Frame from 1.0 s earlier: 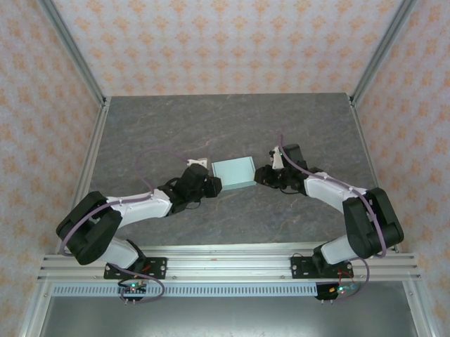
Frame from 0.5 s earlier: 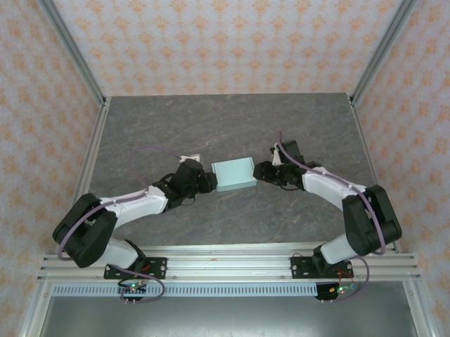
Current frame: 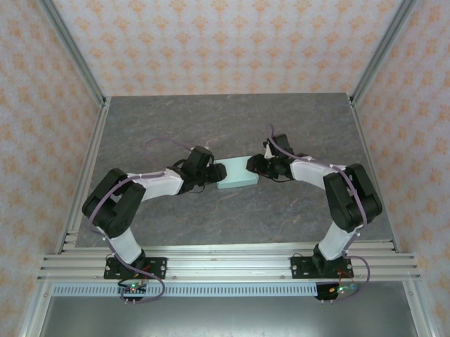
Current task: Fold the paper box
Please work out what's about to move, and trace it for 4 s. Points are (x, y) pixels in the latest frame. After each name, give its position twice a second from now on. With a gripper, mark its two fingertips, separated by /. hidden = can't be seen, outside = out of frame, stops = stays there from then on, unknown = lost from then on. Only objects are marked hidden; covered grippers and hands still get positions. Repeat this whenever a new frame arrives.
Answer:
light blue paper box: (236, 172) (234, 161) (233, 157) stops
robot's left gripper: (213, 174)/(223, 171) (211, 151)/(221, 148) (174, 142)/(192, 139) (117, 161)/(143, 150) (124, 166)/(150, 160) (133, 161)/(158, 158) stops
robot's right gripper: (249, 167)/(257, 170) (247, 146)/(255, 150) (281, 128)/(297, 131) (319, 147)/(345, 158) (310, 157)/(335, 165) (305, 156)/(330, 162) stops

